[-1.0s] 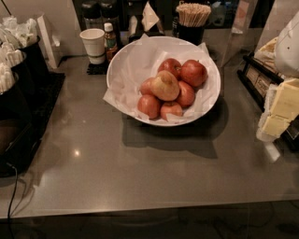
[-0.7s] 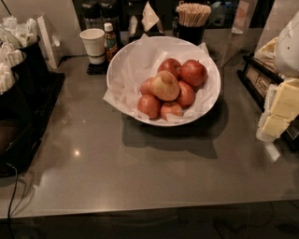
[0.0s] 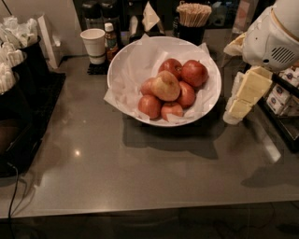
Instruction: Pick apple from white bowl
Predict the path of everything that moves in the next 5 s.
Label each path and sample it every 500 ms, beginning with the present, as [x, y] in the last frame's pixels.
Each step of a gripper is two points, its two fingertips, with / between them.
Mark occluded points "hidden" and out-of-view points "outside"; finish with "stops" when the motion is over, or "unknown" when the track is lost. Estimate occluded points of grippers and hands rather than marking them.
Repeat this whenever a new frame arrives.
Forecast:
robot gripper with yellow fingers: [229, 120]/[226, 51] [209, 113]/[205, 49] [192, 110]/[186, 52] [181, 110]/[174, 58] [178, 108]/[174, 66] [174, 107]/[169, 64] [169, 105]/[165, 59] [161, 104]/[158, 66] [157, 104]/[155, 72] [158, 105]/[156, 75] [157, 99]/[157, 76]

